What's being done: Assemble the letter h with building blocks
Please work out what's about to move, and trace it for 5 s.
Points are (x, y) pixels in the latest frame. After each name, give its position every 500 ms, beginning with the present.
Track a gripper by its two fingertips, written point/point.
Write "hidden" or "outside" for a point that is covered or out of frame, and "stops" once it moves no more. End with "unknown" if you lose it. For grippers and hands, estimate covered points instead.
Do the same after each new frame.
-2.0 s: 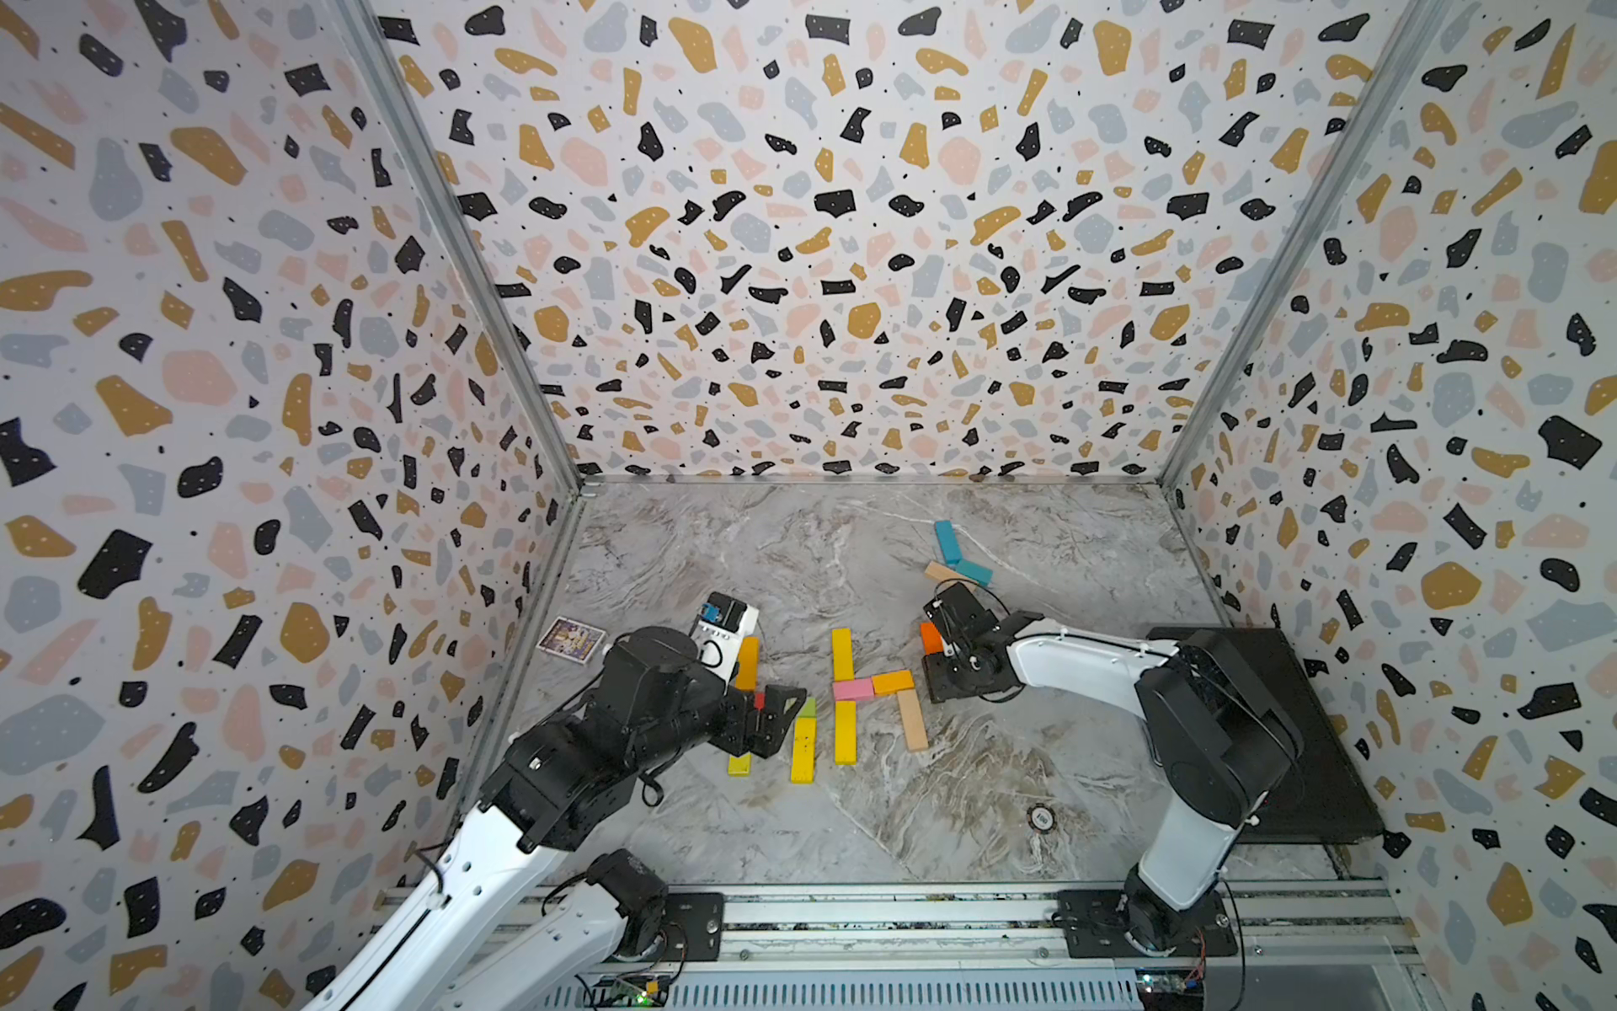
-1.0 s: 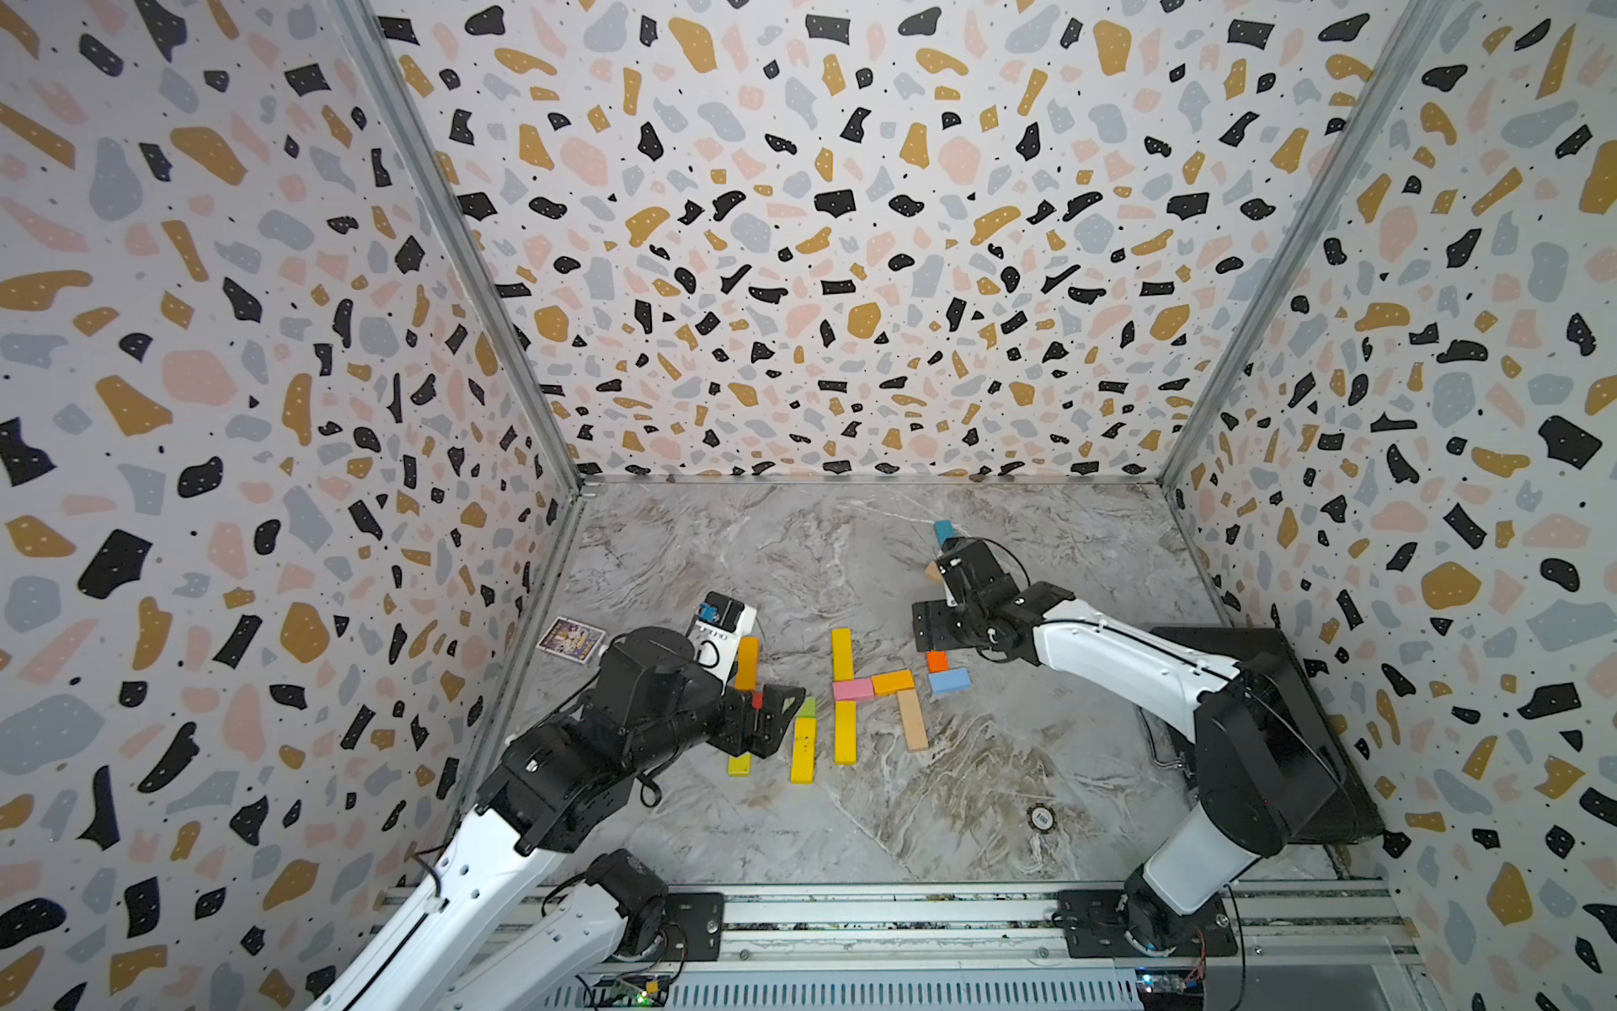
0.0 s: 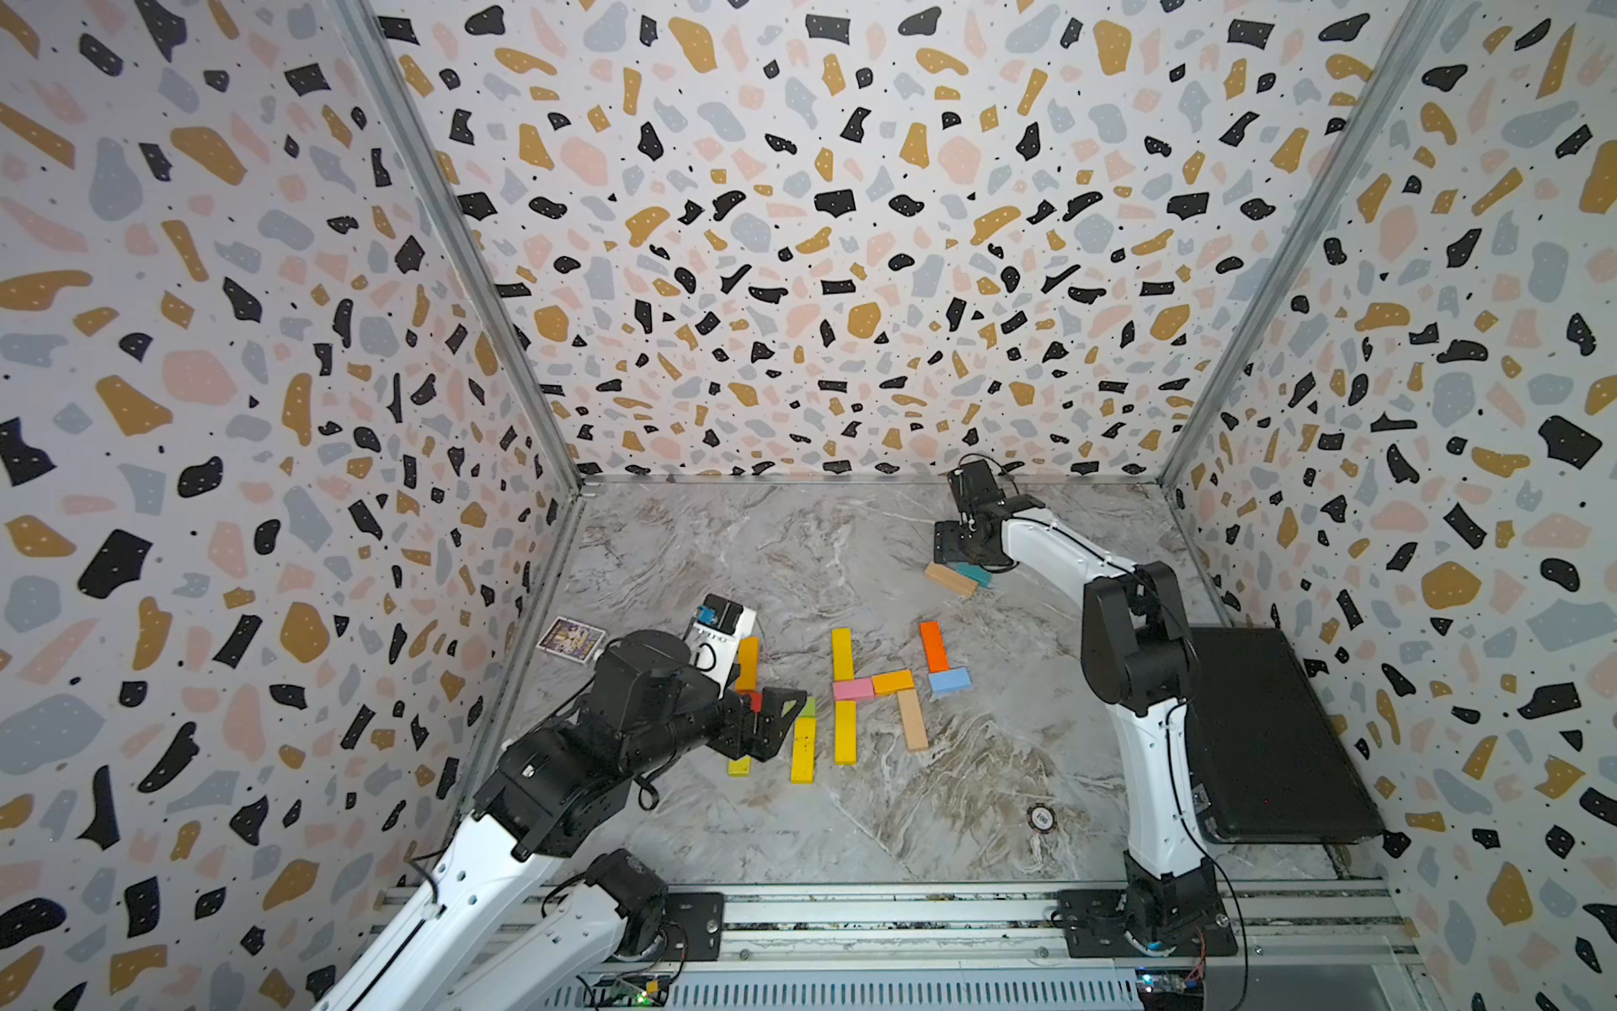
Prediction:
short teal block: (973, 571) hidden hidden hidden hidden hidden hidden hidden hidden hidden (995, 672)
robot's right gripper: (943, 549)/(988, 551) (954, 563)/(996, 573) (959, 569)/(998, 578) (968, 568)/(1001, 573) (986, 573)/(1022, 575) (982, 659)/(1018, 652) (981, 679)/(1015, 669) (977, 671)/(1010, 661) (974, 676)/(1007, 666) (974, 674)/(1016, 663) (977, 642)/(1025, 642)

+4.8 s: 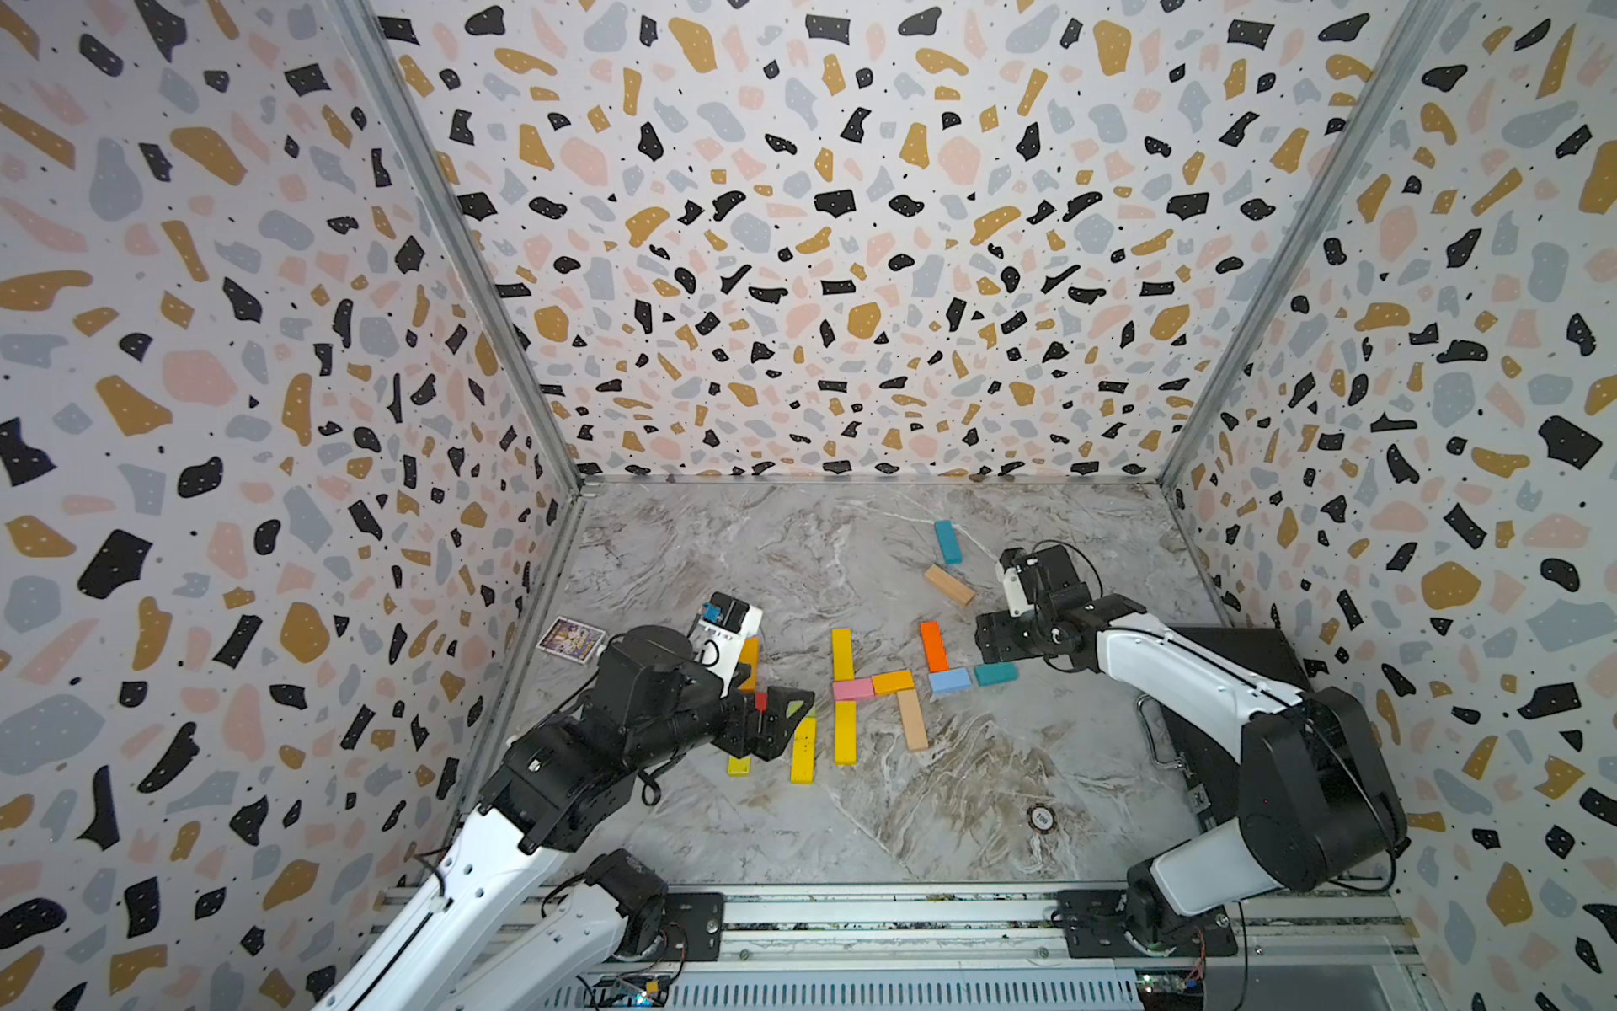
robot's right gripper: (977, 639)/(1026, 633) (978, 662)/(1023, 668) (971, 667)/(1013, 672) (964, 670)/(1005, 674) (961, 671)/(1004, 675) (983, 638)/(1031, 640) (967, 646)/(1011, 638) (969, 657)/(1011, 647) (971, 653)/(1016, 643) (1011, 652)/(1060, 652) (1009, 670)/(1056, 670)

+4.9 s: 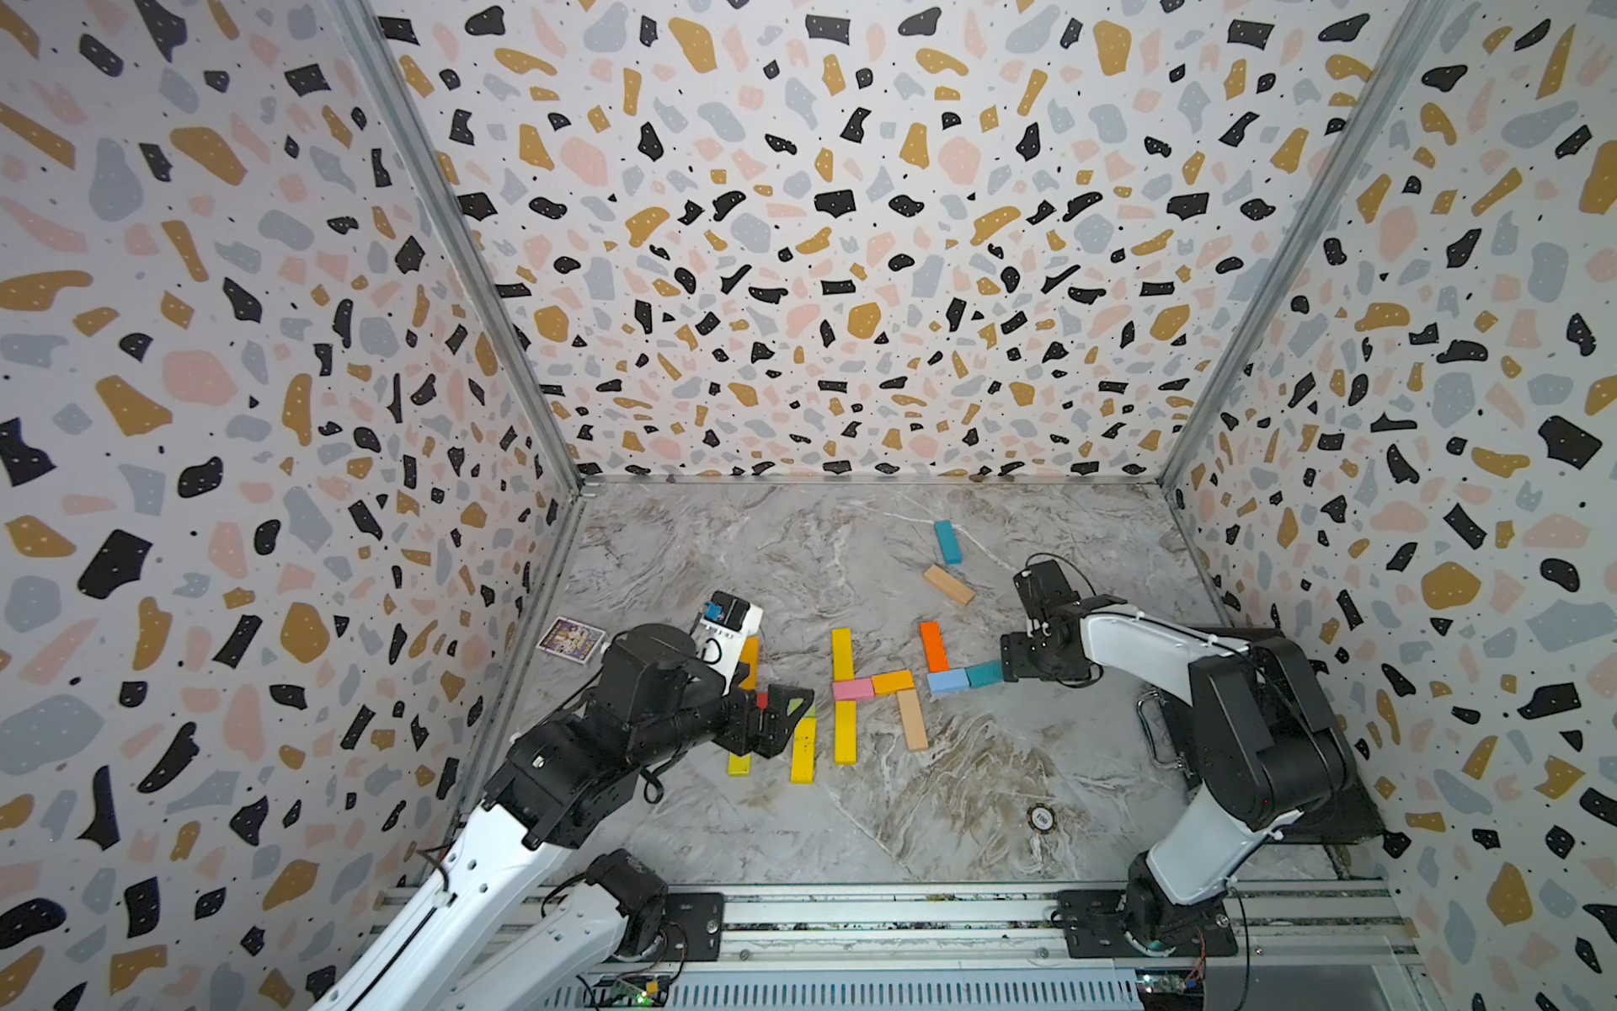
robot's right gripper: (1010, 668)/(1057, 668) (1011, 665)/(1060, 666) (946, 578)/(984, 575) (943, 590)/(965, 585) (944, 591)/(959, 588) (957, 645)/(975, 643) (956, 758)/(974, 754) (945, 744)/(964, 741) (938, 734)/(956, 730) stops

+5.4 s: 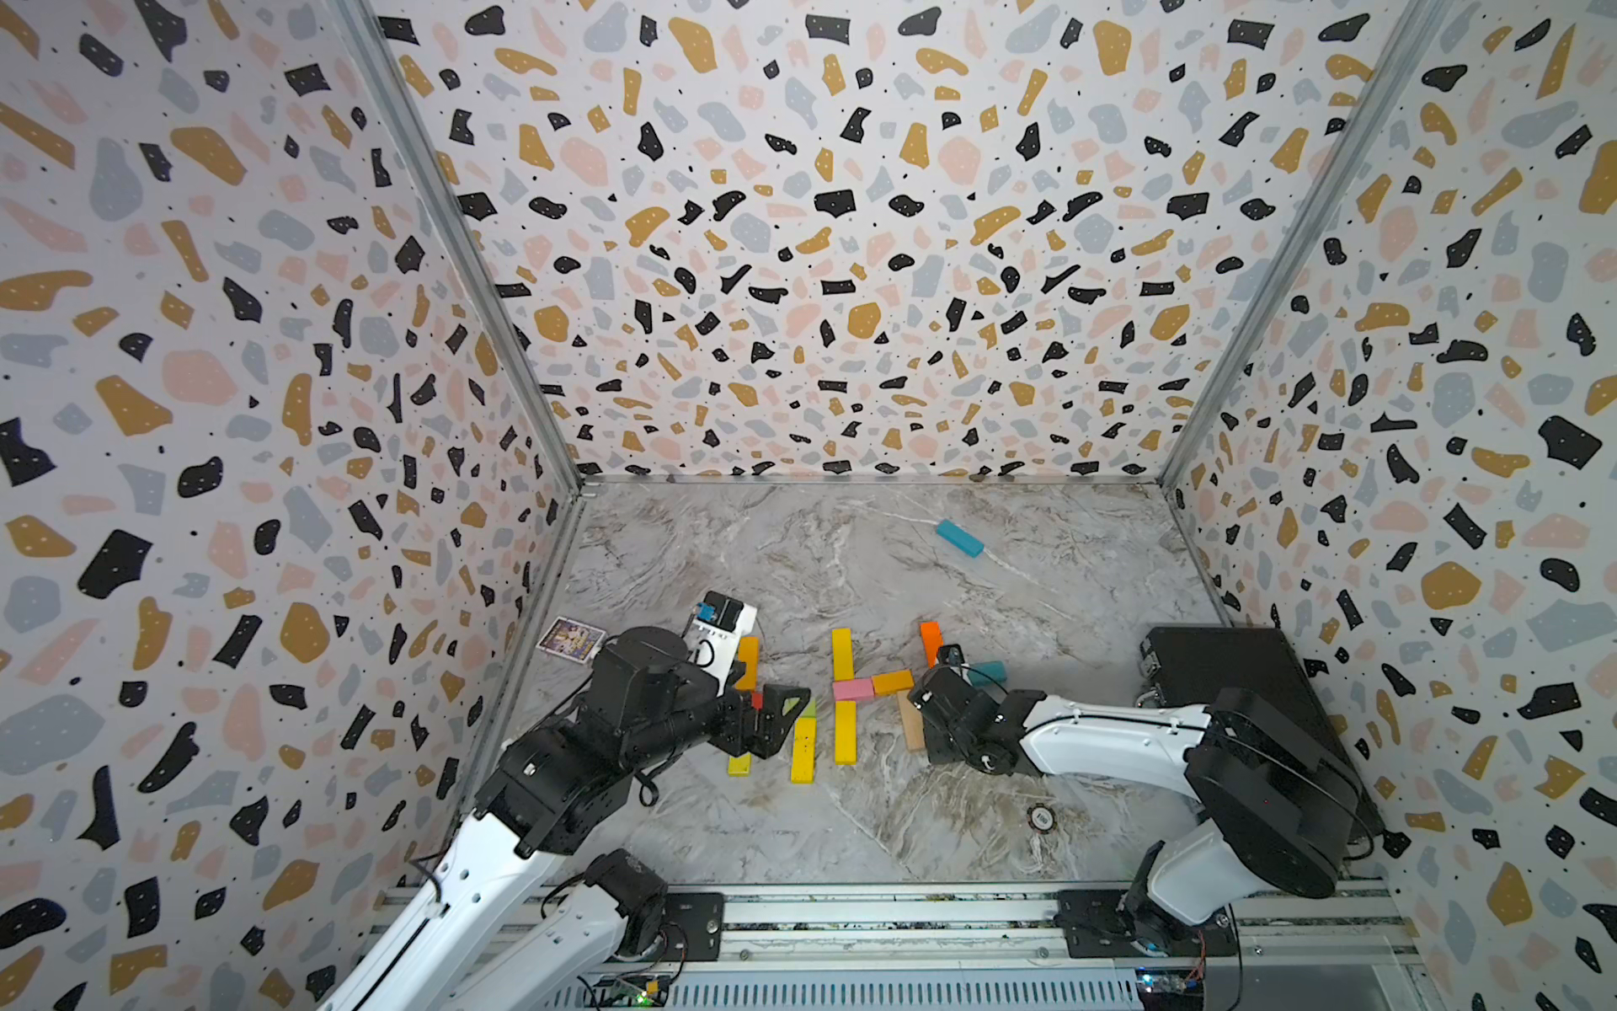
long teal block: (960, 538) (960, 538) (960, 538) (960, 538) (960, 538) (960, 538) (955, 541) (964, 566) (975, 599) (989, 646) (1004, 692)
robot's right gripper: (938, 729)/(956, 727) (935, 729)/(960, 725) (927, 715)/(969, 709) (929, 571)/(969, 571) (952, 532)/(988, 532) (937, 535)/(967, 535) (943, 547)/(959, 544) (942, 549)/(958, 546) (974, 660)/(993, 656) (1002, 740)/(1021, 737) (1002, 743)/(1021, 741)

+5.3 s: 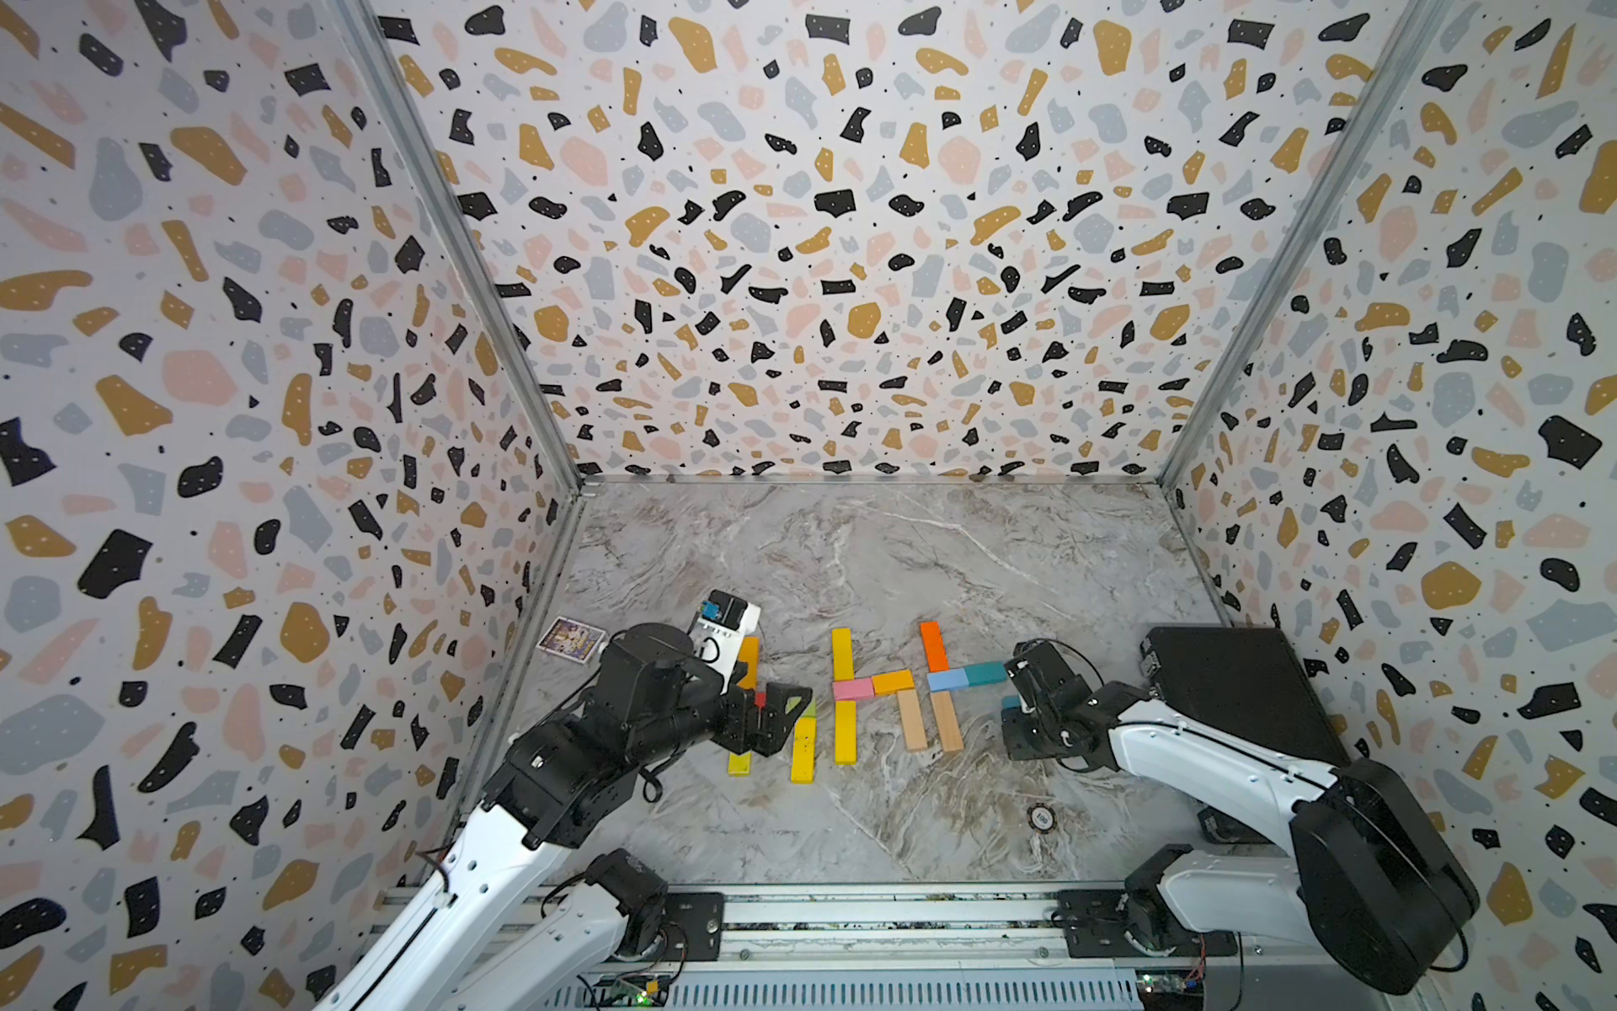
robot's right gripper: (1011, 736)/(1030, 734) (1006, 727)/(1024, 724) (1007, 729)/(1025, 726) (1006, 731)/(1025, 728) (1002, 724)/(1020, 721) (1000, 718)/(1019, 715) (989, 701)/(1027, 698) (932, 664)/(968, 661) (911, 649)/(951, 647) (905, 650)/(942, 649) (900, 650)/(938, 649)

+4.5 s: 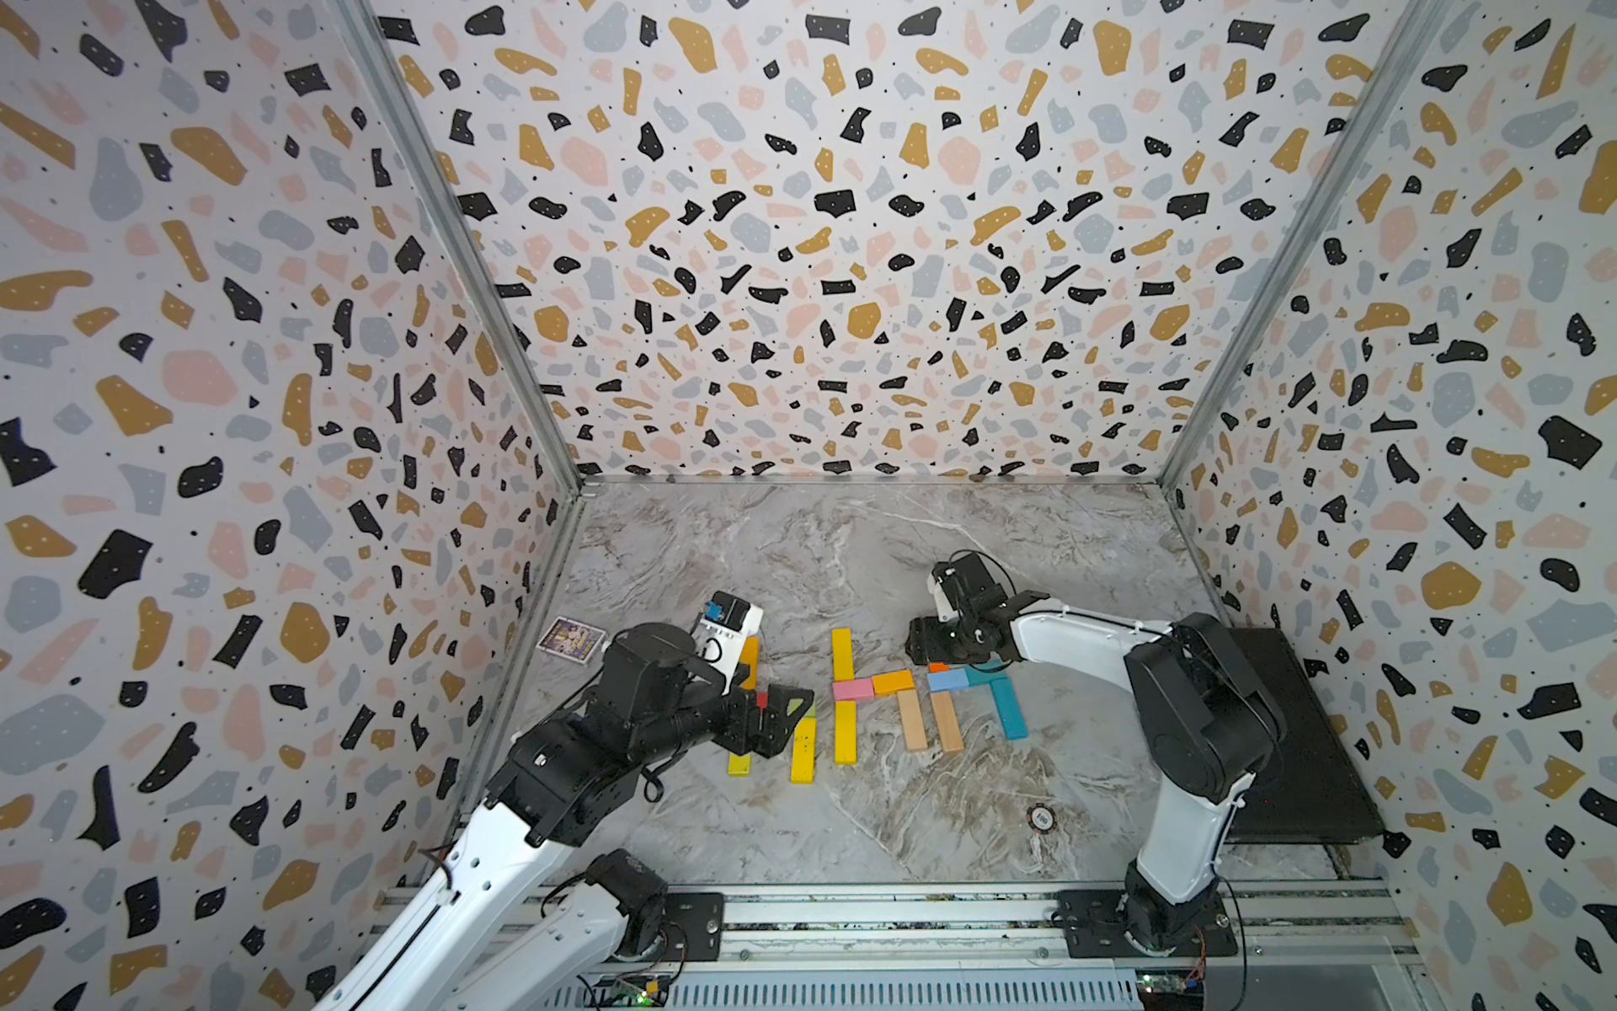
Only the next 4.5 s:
robot's left gripper: (750, 672)/(811, 698) (750, 672)/(811, 698) (731, 664)/(795, 688) (660, 609)/(734, 608) (622, 634)/(688, 635) (641, 629)/(704, 631) (620, 647)/(684, 638) (606, 647)/(671, 631) stops
robot's right gripper: (905, 650)/(942, 649) (900, 650)/(938, 649) (928, 576)/(978, 573) (966, 641)/(1018, 645) (969, 630)/(1023, 637) (973, 628)/(1027, 635) (984, 620)/(1043, 628) (1078, 594)/(1151, 607) (1097, 615)/(1164, 623) (1089, 628)/(1152, 637)

